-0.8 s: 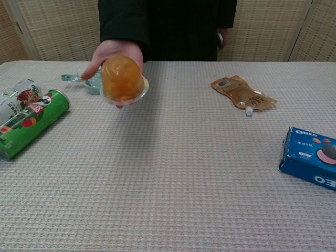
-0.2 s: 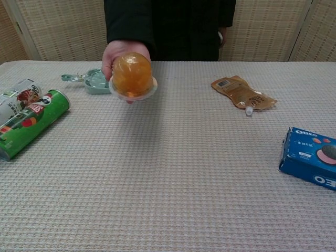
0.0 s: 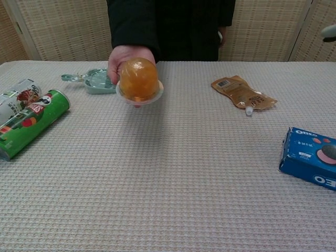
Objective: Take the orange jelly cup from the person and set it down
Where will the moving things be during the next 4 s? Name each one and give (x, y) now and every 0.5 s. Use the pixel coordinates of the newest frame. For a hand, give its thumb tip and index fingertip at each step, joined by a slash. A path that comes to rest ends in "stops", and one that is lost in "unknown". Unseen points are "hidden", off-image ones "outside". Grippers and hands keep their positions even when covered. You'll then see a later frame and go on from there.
orange jelly cup: (140, 81) (143, 85) (144, 87) (148, 75) (190, 61) (239, 80) (233, 104) (225, 110) (225, 110)
human hand on the left: (114, 83)/(128, 102) (107, 85)/(132, 105) (101, 86)/(133, 107) (96, 86)/(127, 105) (91, 84)/(123, 101) (96, 82)/(128, 98) (103, 81)/(134, 95) stops
five-fingered robot hand: (335, 84)/(322, 34) (234, 100)/(200, 45) (163, 108)/(124, 60) (156, 92)/(127, 62) (197, 75)/(173, 49) (244, 91)/(224, 69) (243, 103)/(223, 80) (281, 79)/(259, 47) (335, 59)/(316, 20)

